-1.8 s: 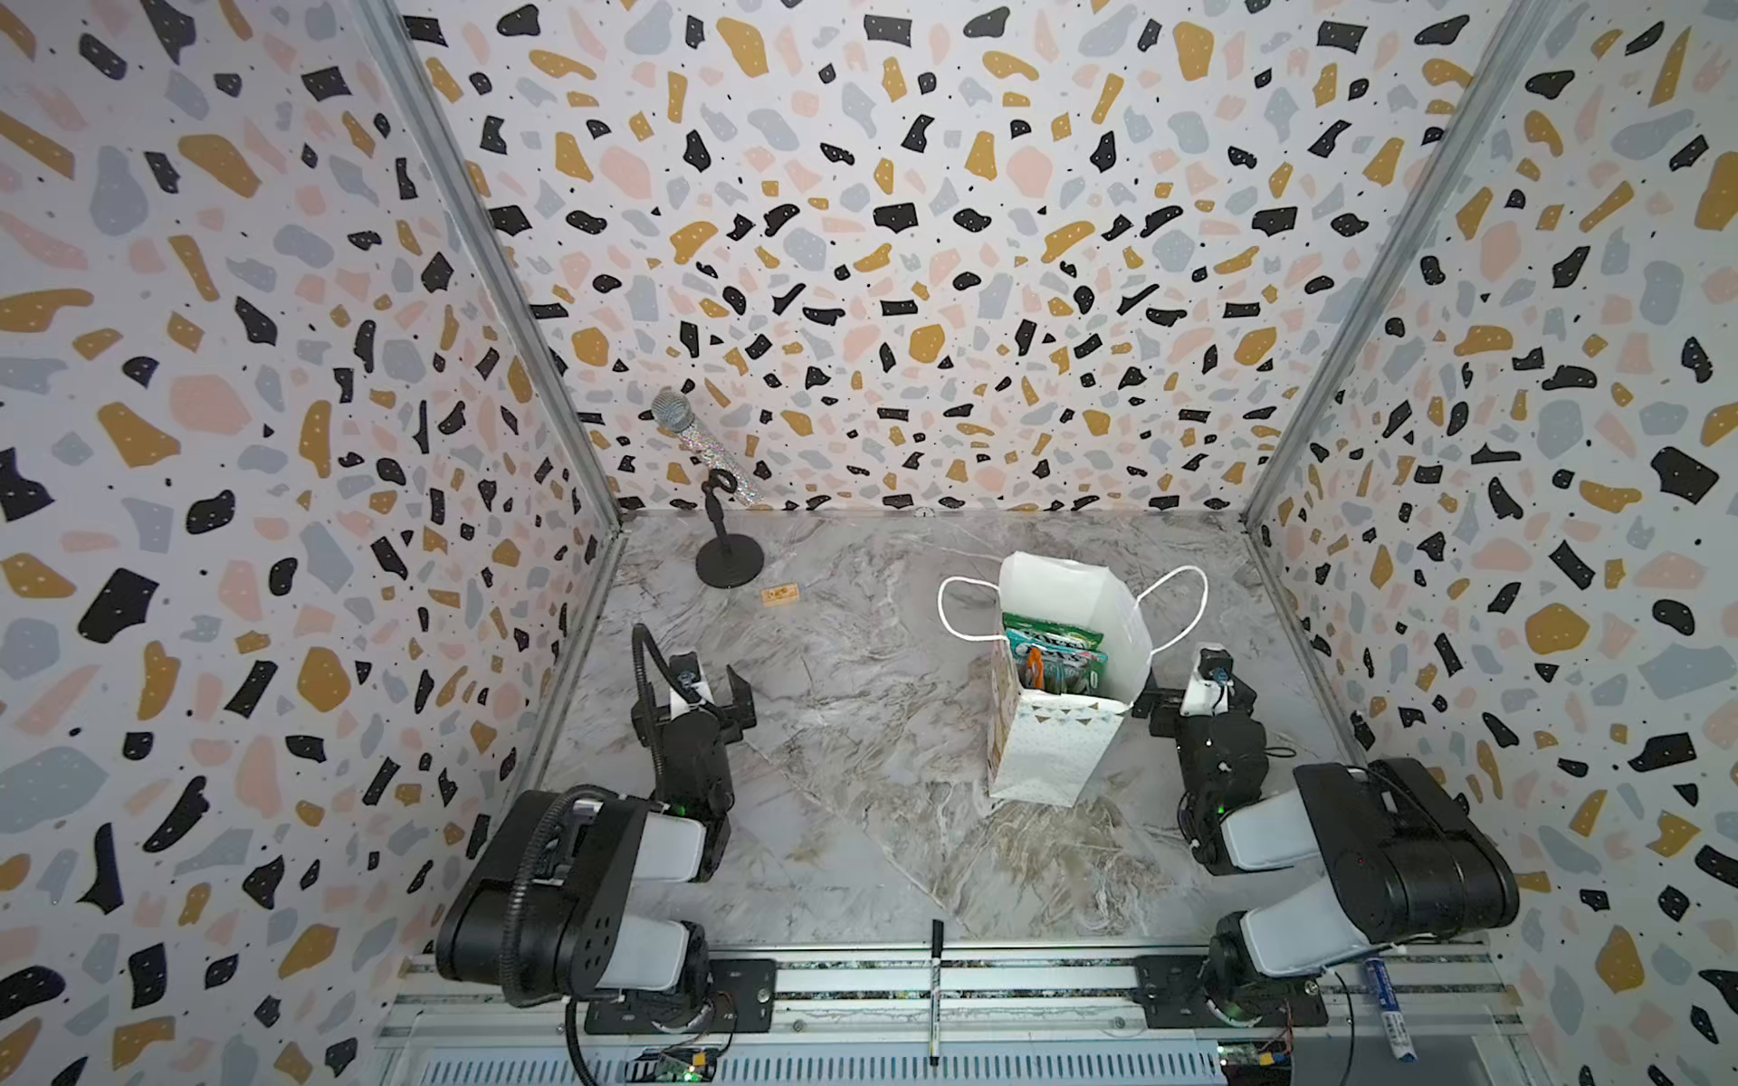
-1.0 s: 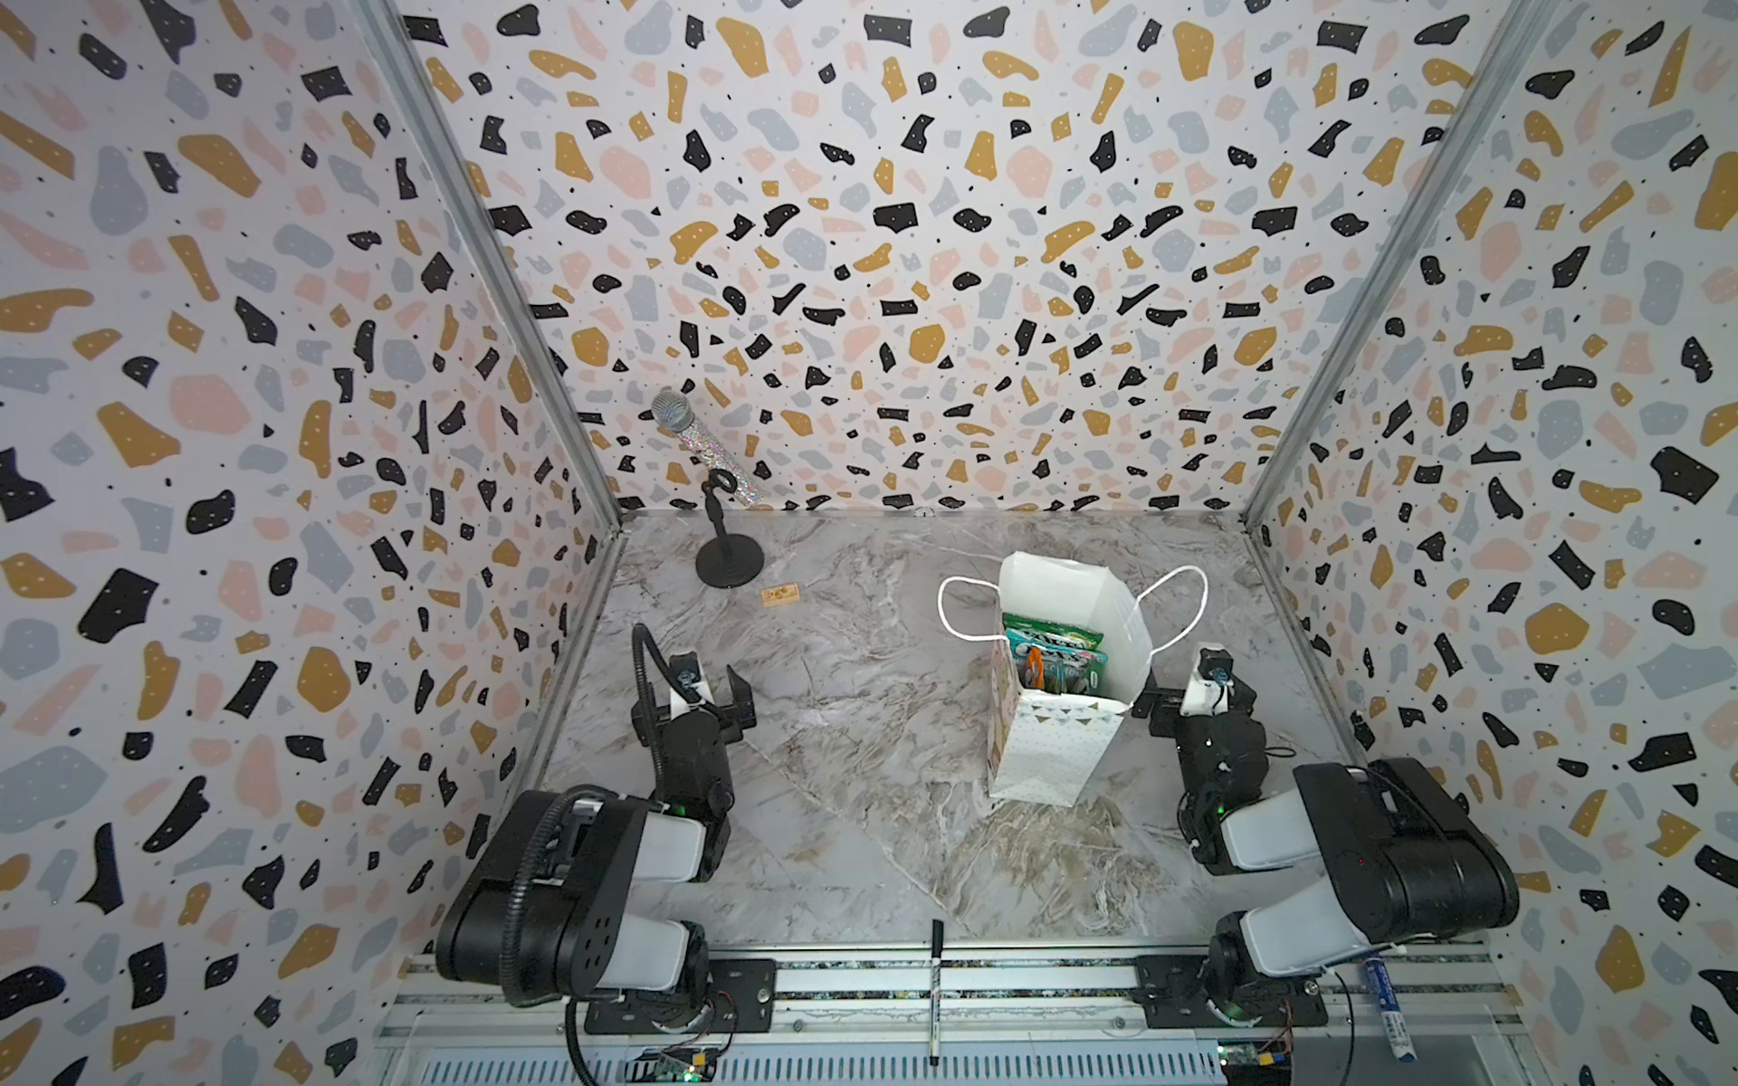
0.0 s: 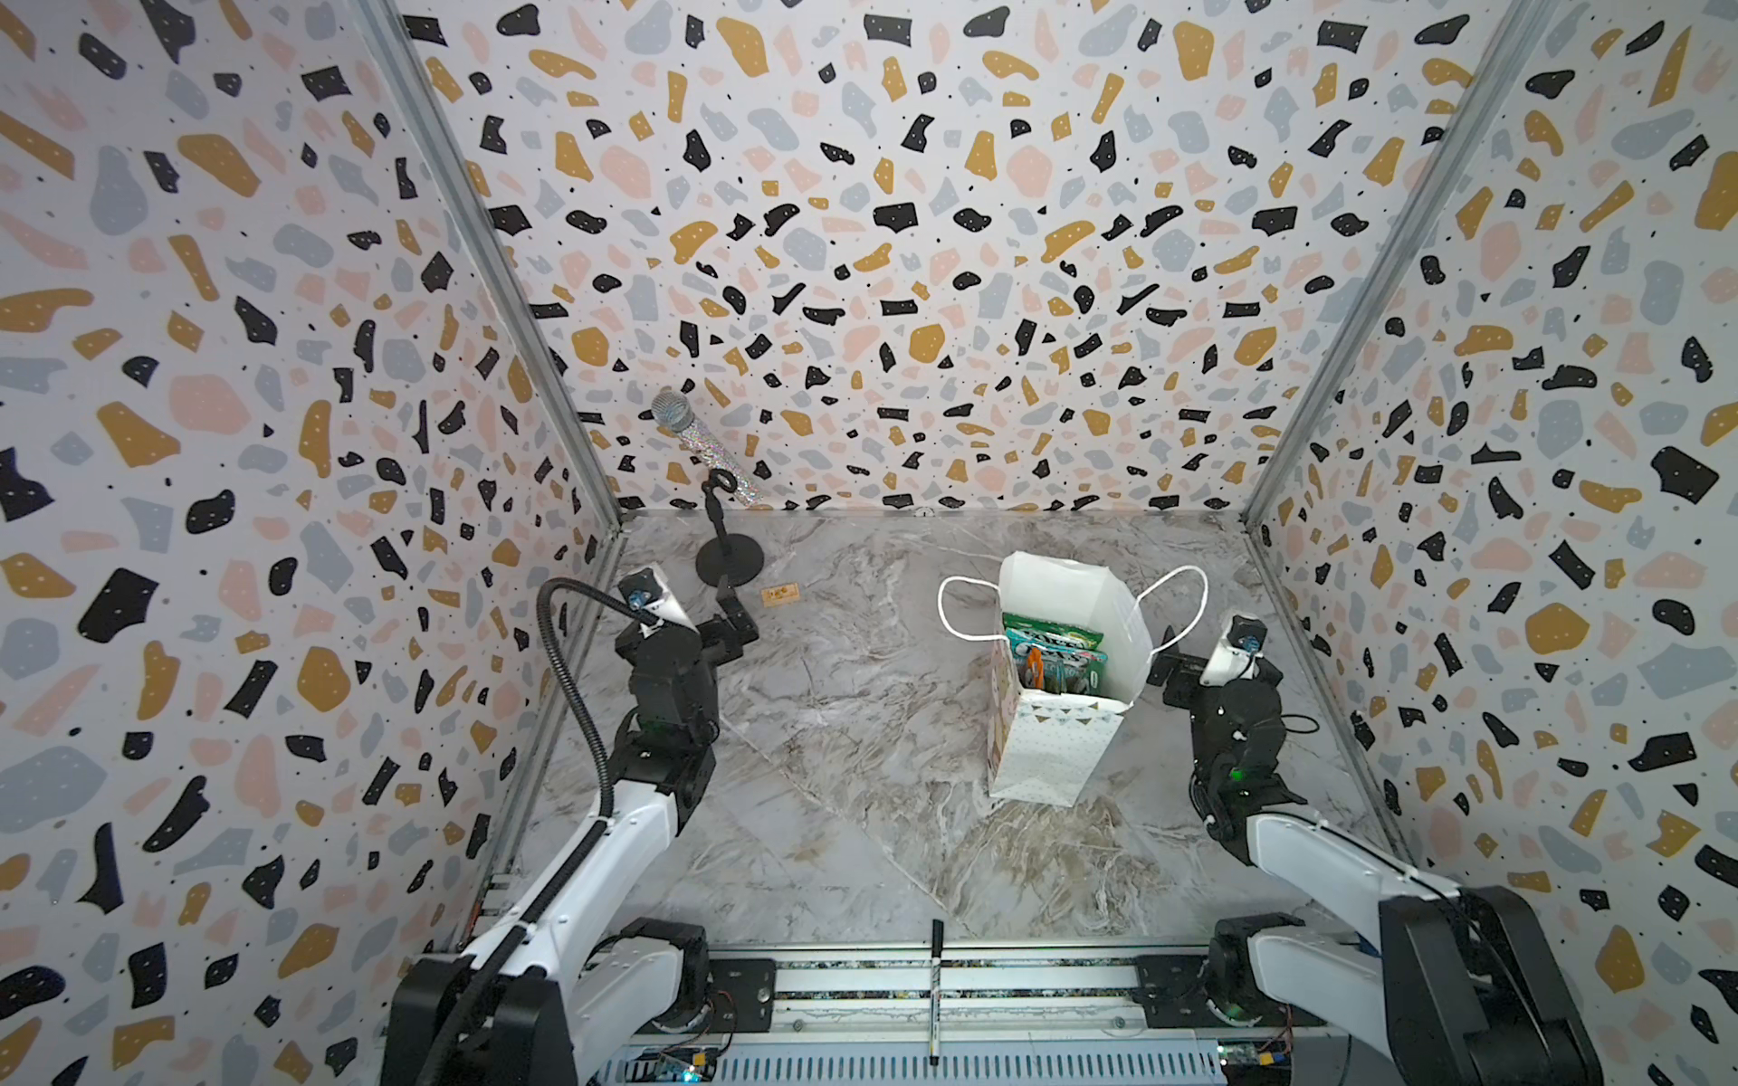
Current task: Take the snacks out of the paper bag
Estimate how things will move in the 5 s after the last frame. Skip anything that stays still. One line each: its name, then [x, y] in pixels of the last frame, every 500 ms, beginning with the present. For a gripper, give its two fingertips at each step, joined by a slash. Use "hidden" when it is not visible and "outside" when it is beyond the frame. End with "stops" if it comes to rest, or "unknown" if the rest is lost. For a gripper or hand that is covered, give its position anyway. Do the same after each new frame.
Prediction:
white paper bag: [1062, 679] [1062, 679] [1062, 679] [1062, 679] [1037, 676] [937, 656] [864, 614] [847, 607] [862, 622] [893, 650] [915, 679]
teal candy packet: [1065, 668] [1065, 668] [1065, 668] [1065, 668] [1039, 668] [933, 639] [850, 600] [844, 586] hidden hidden hidden
dark green candy packet: [1054, 649] [1054, 649] [1054, 649] [1054, 649] [1026, 649] [950, 627] [885, 592] [869, 582] [885, 618] [907, 658] [931, 673]
orange snack packet: [1032, 668] [1032, 668] [1032, 668] [1032, 668] [1007, 668] [923, 650] [847, 622] [835, 601] [844, 618] hidden hidden
robot's left gripper: [657, 610]/[729, 584] [852, 589]/[908, 588] [936, 585]/[972, 584] [974, 573]/[976, 573] [966, 554]/[968, 554] [911, 520]/[913, 521] [866, 485]/[868, 485] [855, 502]/[856, 502] [900, 537]/[901, 538] [966, 580]/[967, 581] [977, 591]/[978, 592]
robot's right gripper: [1171, 631]/[1243, 647] [1146, 653]/[1212, 665] [1133, 658]/[1197, 667] [1124, 665]/[1186, 672] [1080, 694]/[1138, 693] [970, 704]/[1016, 689] [886, 675]/[928, 661] [881, 671]/[924, 659] [998, 685]/[1050, 679] [1064, 661]/[1122, 660] [1046, 656]/[1095, 638]

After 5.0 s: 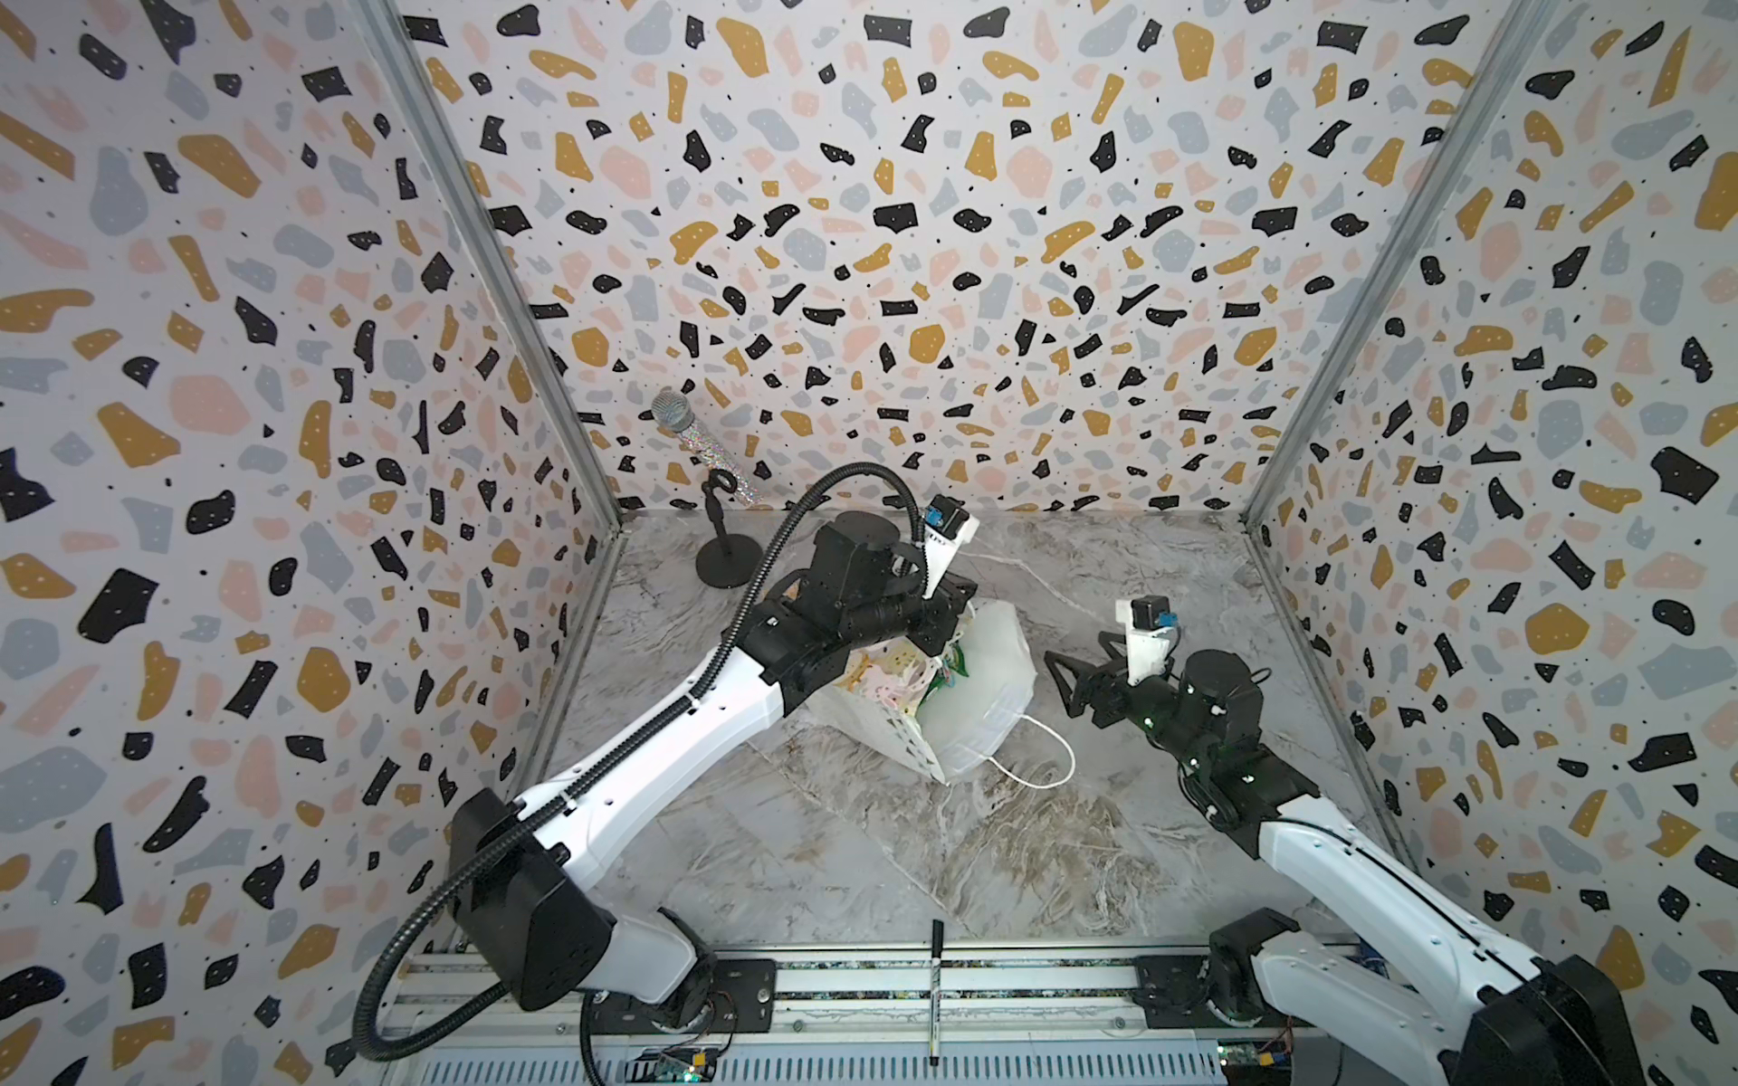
white paper bag: [915, 679] [908, 672] [907, 678] [905, 680] [904, 679] [904, 680] [904, 681] [899, 680] [896, 674] [895, 658] [894, 650]
teal candy packet: hidden hidden hidden hidden hidden hidden hidden [923, 652] [933, 647] [961, 635] [1004, 615]
dark green candy packet: [931, 673] [920, 673] [918, 679] [908, 688] [902, 694] [903, 696] [904, 698] [903, 694] [900, 691] [901, 680] [902, 669]
robot's left gripper: [977, 591]/[978, 592] [950, 594]/[951, 595] [938, 593]/[939, 594] [933, 598]/[935, 599] [936, 603]/[938, 604] [940, 604]/[942, 605] [937, 602]/[939, 603] [908, 590]/[909, 591] [906, 587]/[907, 588] [914, 593]/[916, 594] [923, 603]/[924, 604]
robot's right gripper: [1046, 656]/[1095, 638] [966, 700]/[991, 673] [930, 736]/[951, 711] [917, 715]/[940, 693] [930, 682]/[944, 673] [930, 663]/[945, 654] [927, 657]/[928, 657] [931, 665]/[932, 664] [949, 674]/[949, 673] [973, 664]/[974, 663] [1017, 642]/[1018, 641]

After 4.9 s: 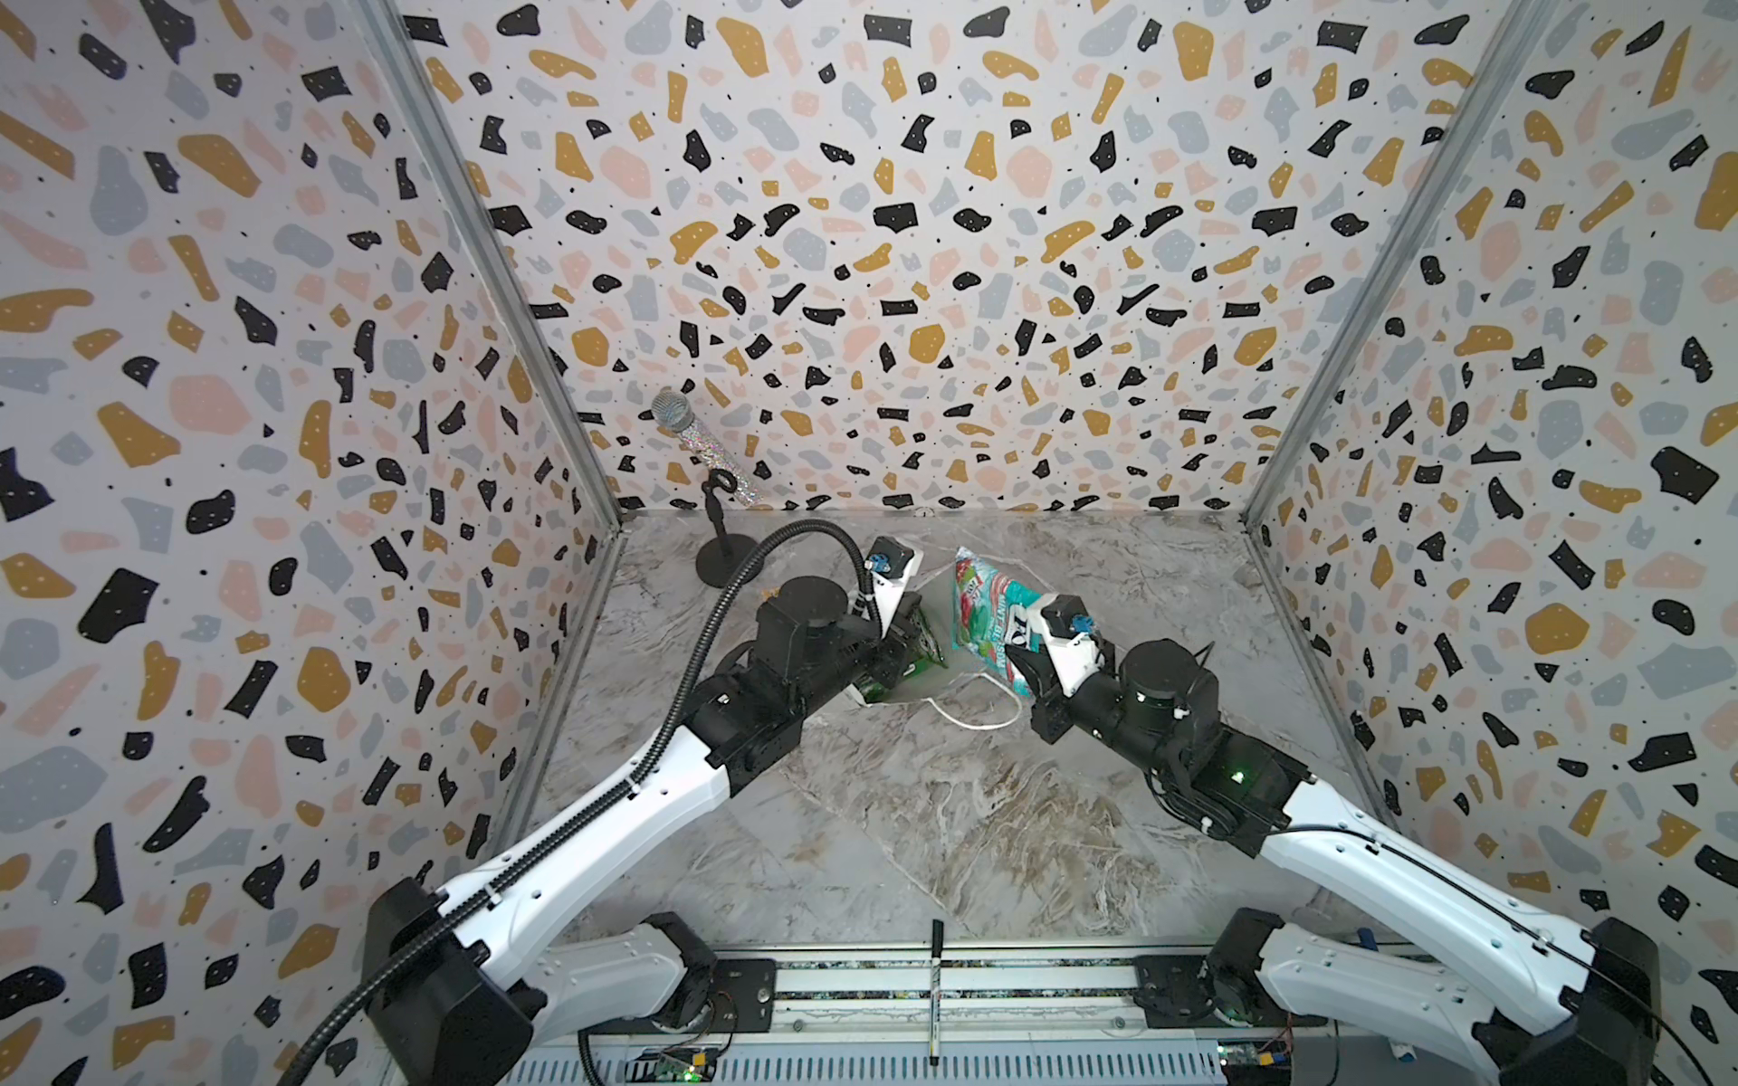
white paper bag: [894, 649] [900, 657] [905, 663] [909, 670] [915, 692] stops
teal candy packet: [997, 616] [1055, 604] [1088, 598] [1064, 598] stops
robot's left gripper: [921, 602]/[922, 603] [938, 613]/[939, 614] stops
robot's right gripper: [1008, 647]/[1009, 647] [1084, 610]/[1085, 609] [1084, 624]/[1085, 624] [1065, 607]/[1066, 607] [1065, 601]/[1068, 601] [1079, 610]/[1107, 613] [1075, 617]/[1103, 611] [1009, 681]/[1028, 659] [945, 723]/[962, 703] [943, 718]/[962, 703] [940, 692]/[957, 681]

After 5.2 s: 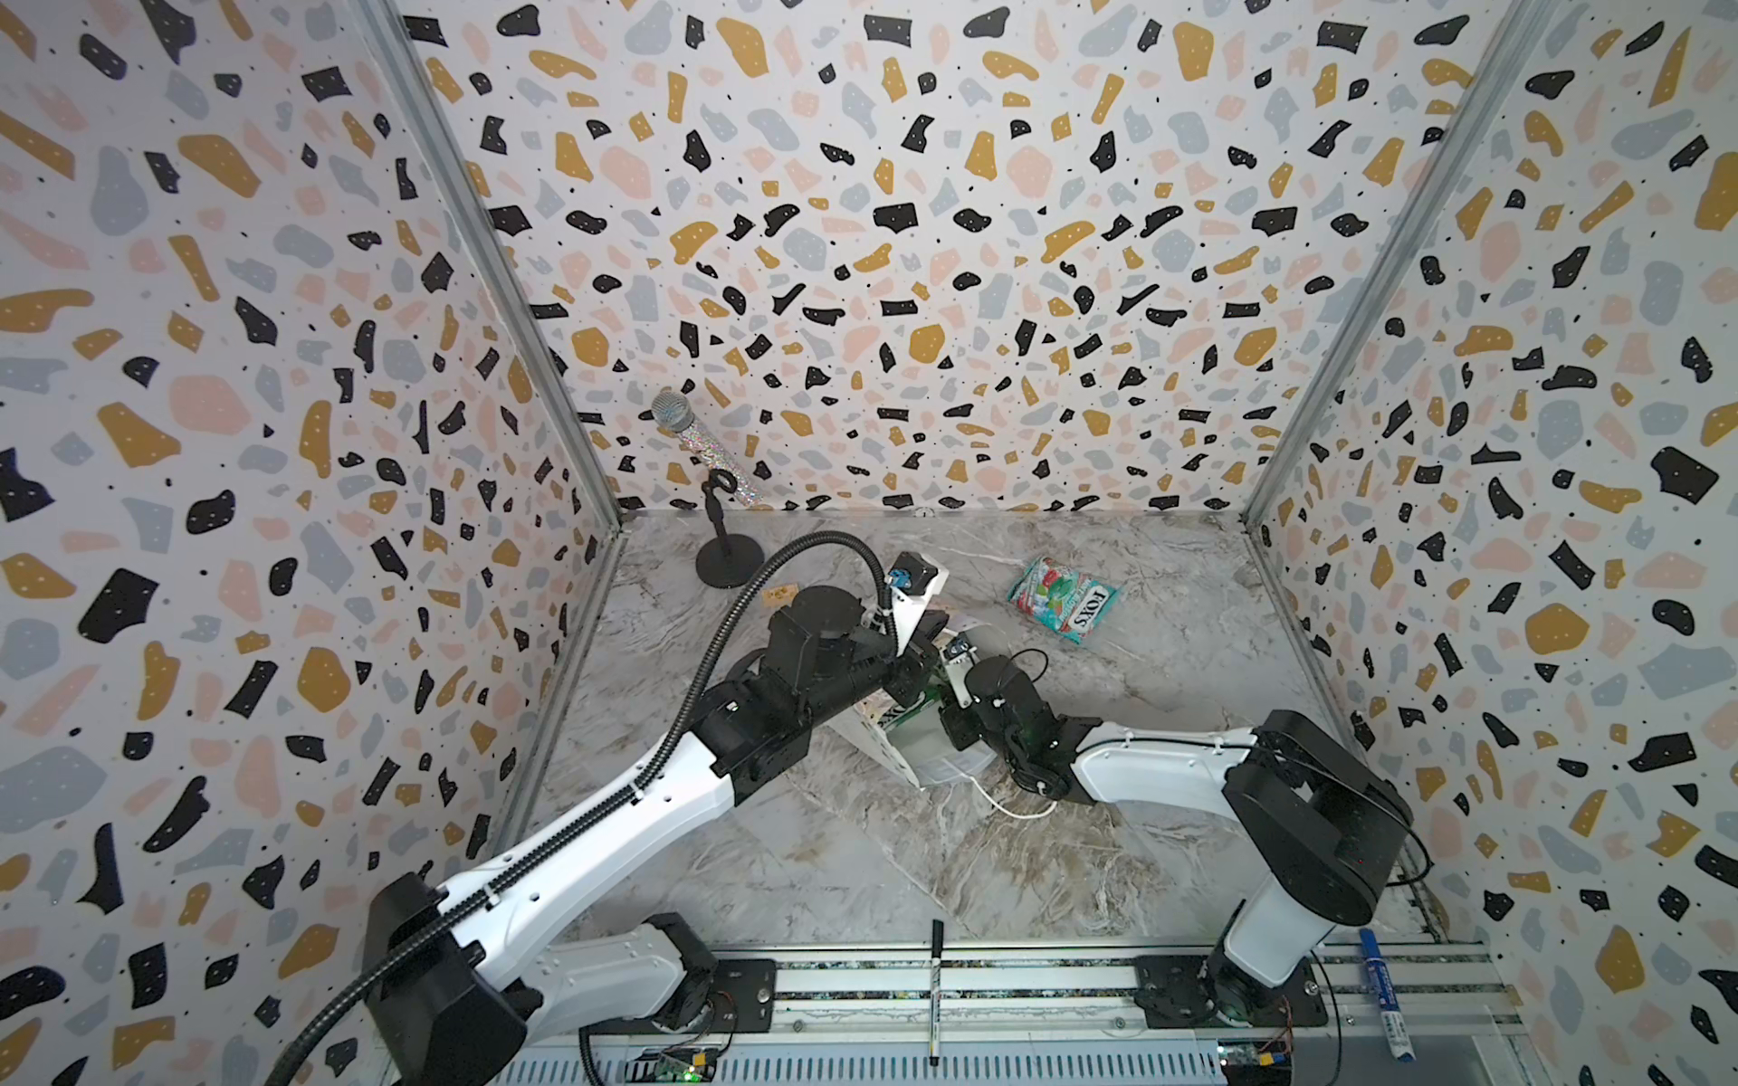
yellow-green candy packet: hidden hidden hidden hidden [931, 698] [934, 700] [932, 698] [944, 683] [972, 653] [1010, 637] [1072, 615]
robot's right gripper: [940, 687]/[957, 677] [928, 674]/[949, 662] [936, 672]/[937, 672] [948, 680]/[949, 679] [945, 670]/[964, 657] [955, 673]/[982, 659] [957, 673]/[957, 673] [966, 674]/[967, 673] [991, 664]/[991, 664] [1038, 648]/[1039, 647] [1124, 606]/[1125, 606]

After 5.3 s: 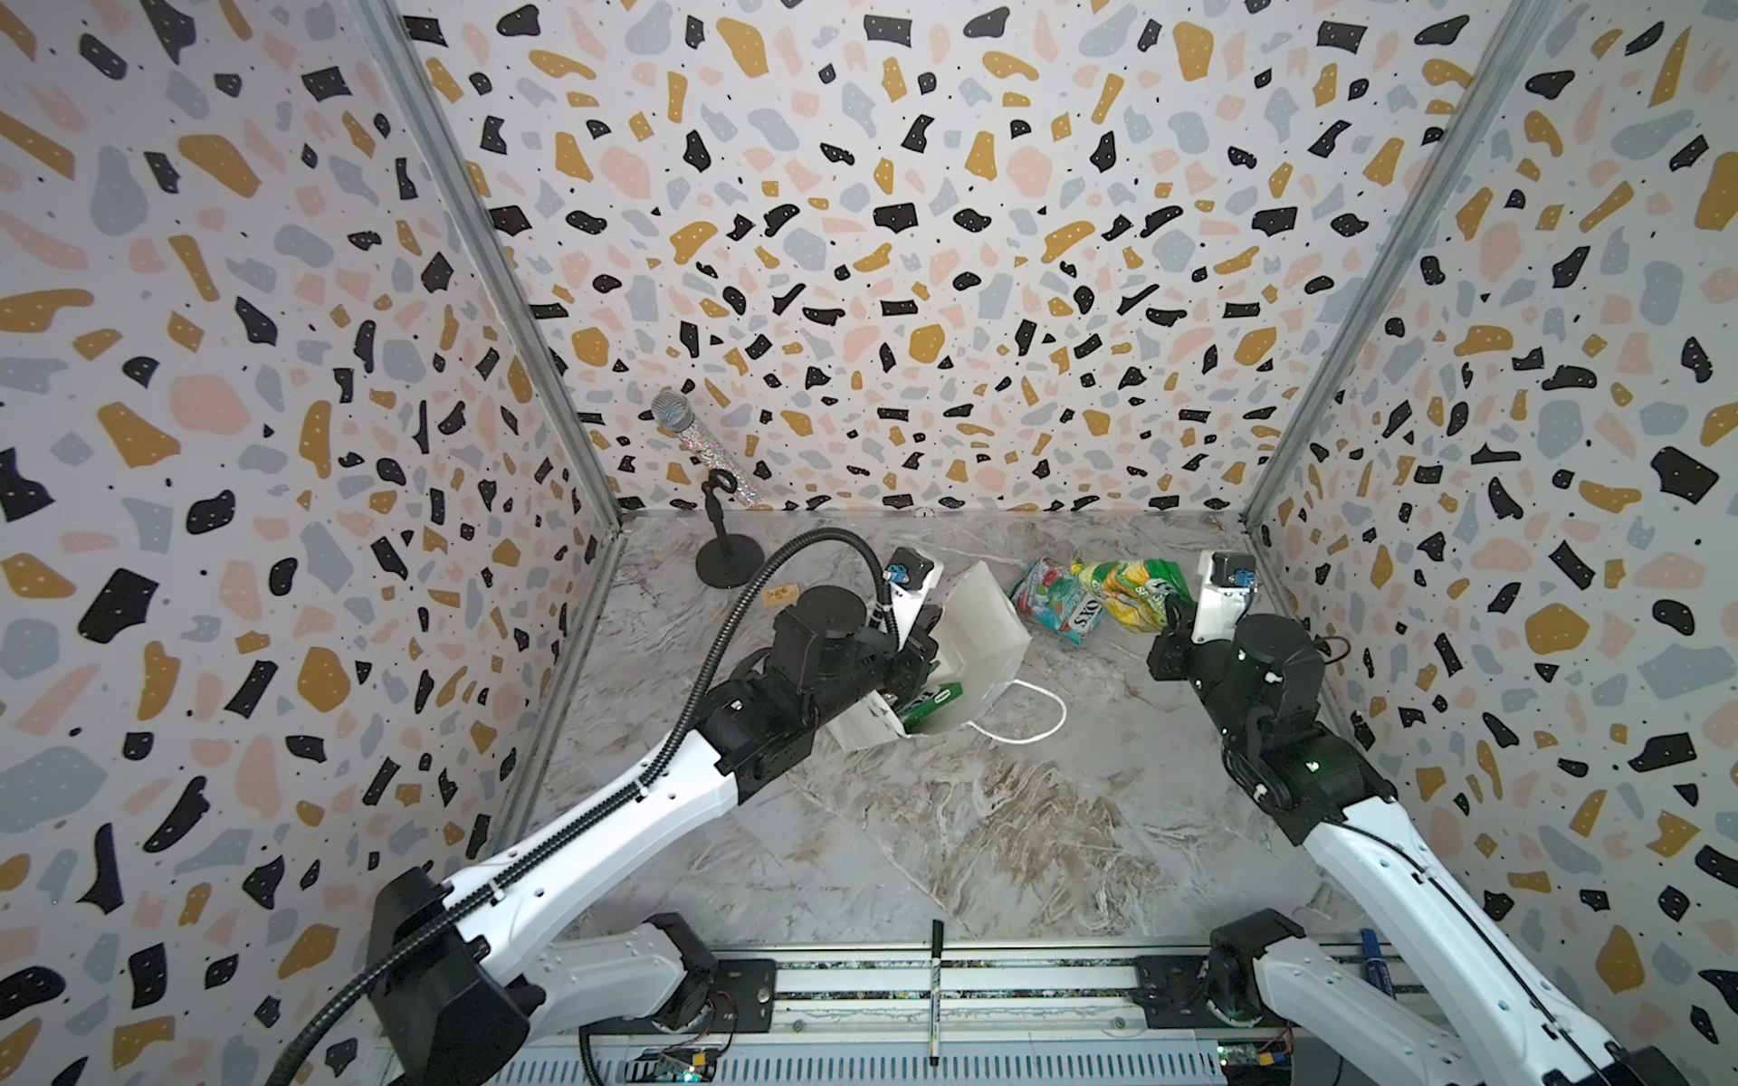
white paper bag: [918, 660] [912, 652] [912, 652] [912, 652] [912, 652] [912, 652] [911, 659] [910, 668] [923, 692] [936, 716] [922, 715]
yellow-green candy packet: [1130, 592] [1149, 609] [1162, 635] [1168, 649] stops
robot's right gripper: [1168, 598]/[1169, 598] [1171, 616]/[1172, 616] [1167, 646]/[1168, 646] [1169, 643]/[1194, 660] [1127, 612]/[1157, 620] [1027, 621]/[1046, 611] [993, 633]/[1010, 624] [982, 688]/[998, 680] [992, 695]/[1011, 689] [1010, 721]/[1034, 721] [971, 747]/[994, 746]

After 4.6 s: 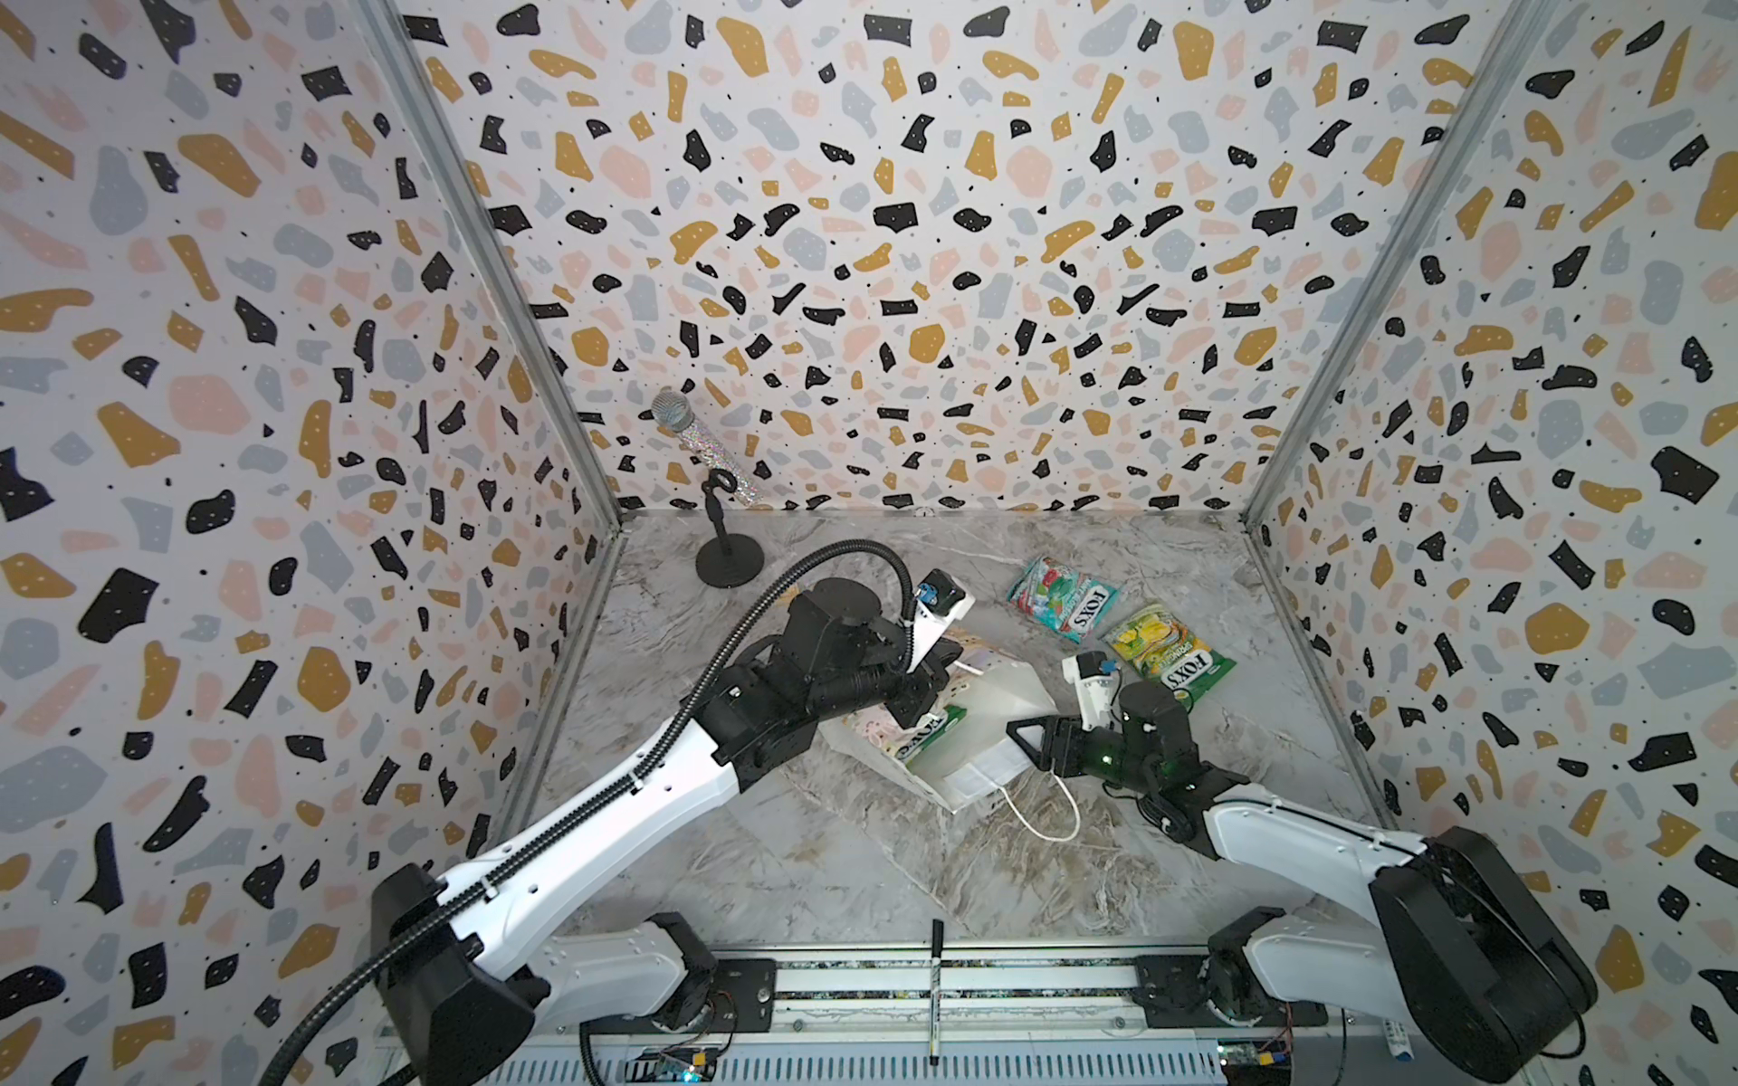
white paper bag: [940, 722] [916, 713] [899, 708] [896, 710] [892, 709] stops
dark green candy packet: [921, 730] [892, 721] [872, 713] [870, 713] [869, 714] hidden hidden hidden hidden [861, 717] [863, 719]
robot's left gripper: [958, 651]/[959, 653] [912, 635]/[913, 636] [888, 620]/[890, 621] [895, 633]/[896, 634] [895, 632]/[897, 634] [896, 635]/[898, 636] [899, 638]/[900, 640] [900, 641]/[902, 642] [895, 638]/[897, 639] [872, 621]/[874, 622] [862, 614]/[864, 615]
robot's right gripper: [1008, 729]/[1032, 728] [955, 748]/[978, 747] [954, 715]/[982, 710] [957, 739]/[981, 720] [891, 754]/[911, 741] [863, 710]/[878, 712] [848, 681]/[859, 689] [836, 665]/[850, 677] [838, 663]/[839, 664] [849, 671]/[850, 672] [875, 675]/[876, 675]

